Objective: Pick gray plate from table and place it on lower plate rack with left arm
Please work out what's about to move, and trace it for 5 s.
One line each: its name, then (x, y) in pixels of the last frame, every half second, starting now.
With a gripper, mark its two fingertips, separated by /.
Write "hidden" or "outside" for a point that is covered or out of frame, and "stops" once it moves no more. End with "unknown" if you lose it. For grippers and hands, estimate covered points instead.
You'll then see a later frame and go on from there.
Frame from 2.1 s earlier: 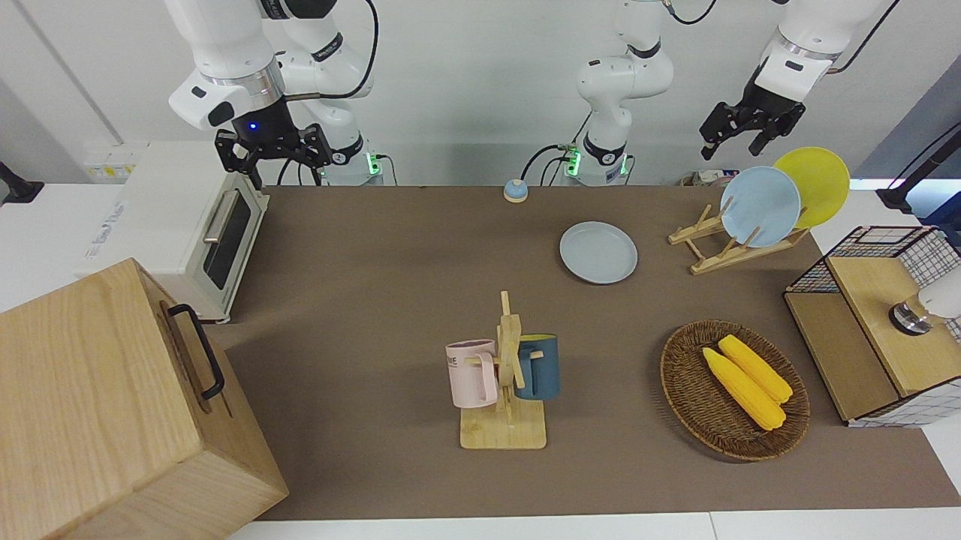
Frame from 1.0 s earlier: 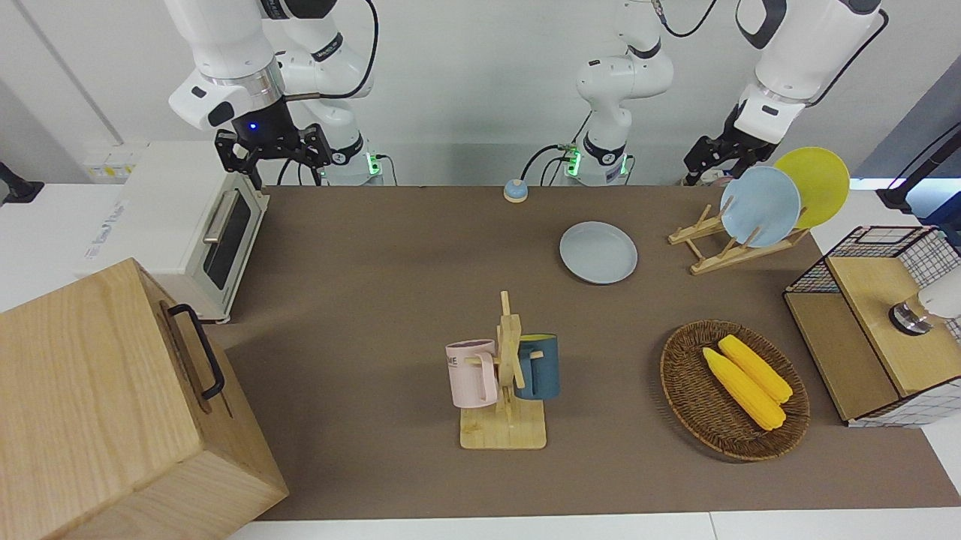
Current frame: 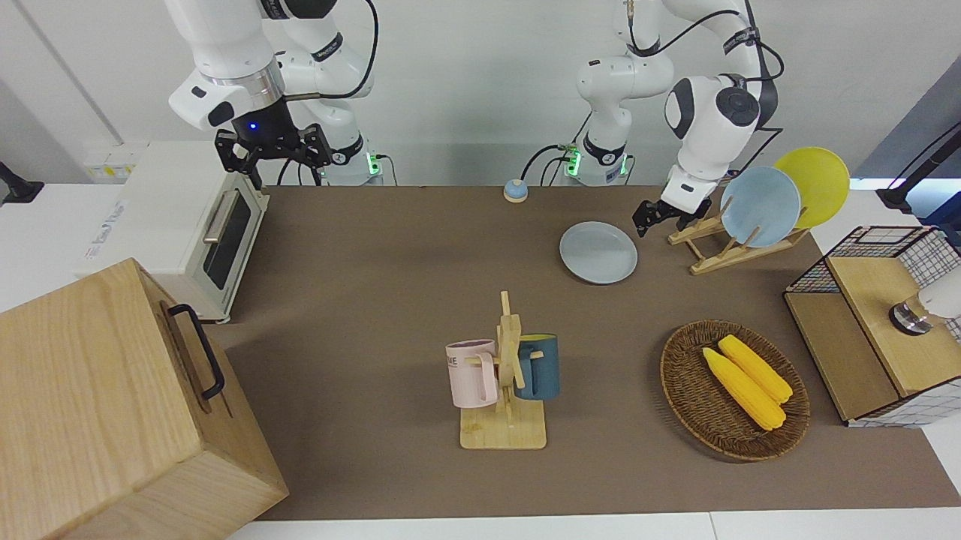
gray plate: (598, 252) (598, 252) (598, 252) (599, 252) (599, 253) (601, 256) (609, 258) (621, 257) (647, 240) (688, 223) (719, 218)
robot's left gripper: (642, 234)/(678, 228) (632, 240)/(666, 235) (619, 248)/(651, 242) (624, 253)/(638, 249) (630, 251)/(632, 251) (632, 251)/(632, 251) (638, 250)/(639, 250) (656, 239)/(656, 239) (680, 222)/(681, 222) (724, 199)/(725, 199) (754, 190)/(755, 189)

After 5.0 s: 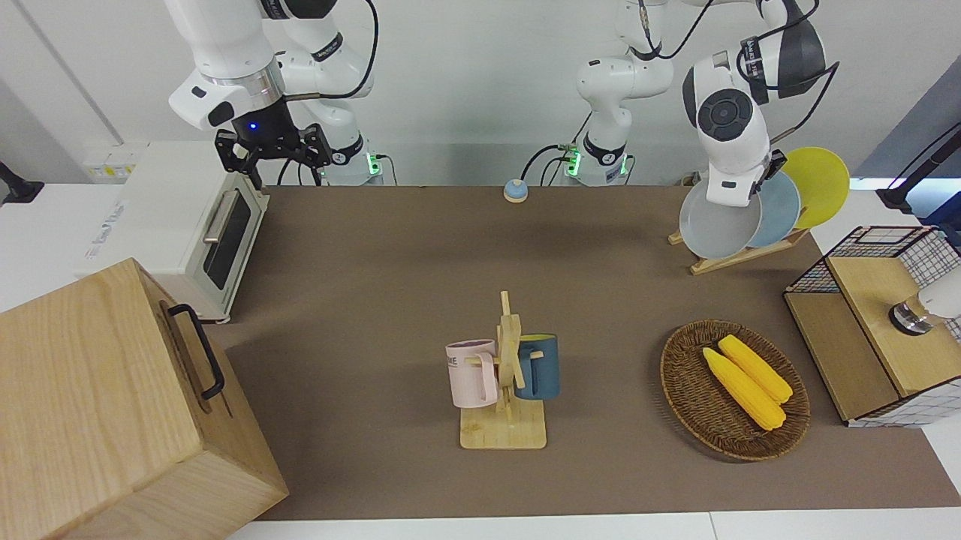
gray plate: (719, 218) (727, 222) (725, 220) (719, 217) (713, 216) (715, 216) (717, 220) (718, 222) (719, 223) (728, 236) (766, 276)
robot's left gripper: (754, 190)/(755, 189) (761, 195)/(761, 195) (760, 193)/(761, 192) (751, 190)/(752, 189) (740, 187)/(741, 186) (744, 188)/(744, 187) (747, 193)/(748, 192) (733, 205)/(752, 192) (727, 213)/(751, 196) (718, 214)/(744, 196) (718, 210)/(747, 191)

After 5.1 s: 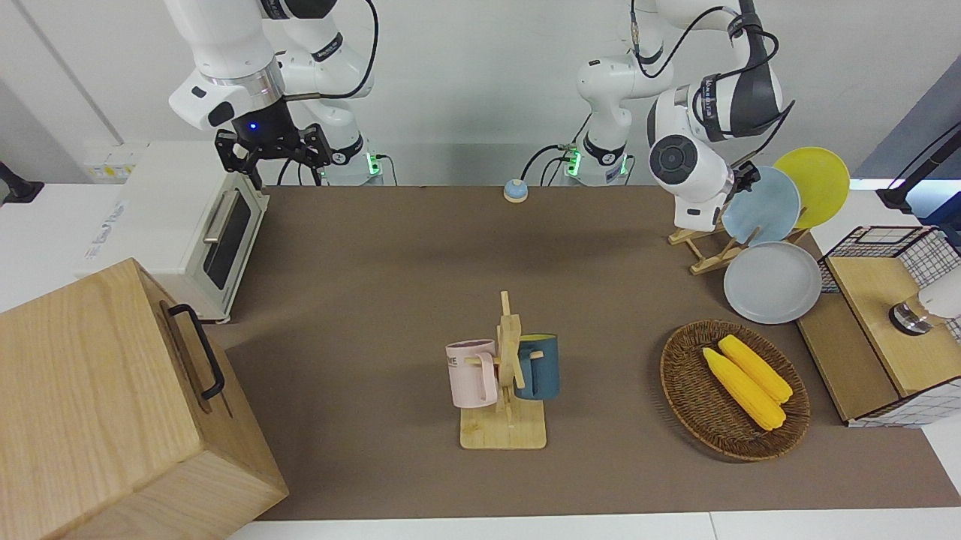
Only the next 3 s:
gray plate: (772, 282) (748, 296) stops
robot's left gripper: (717, 209)/(747, 189) (720, 206)/(751, 185) (700, 211)/(733, 190) (676, 202)/(713, 181) (663, 185)/(705, 173) (692, 169)/(734, 163) (692, 168)/(735, 162)

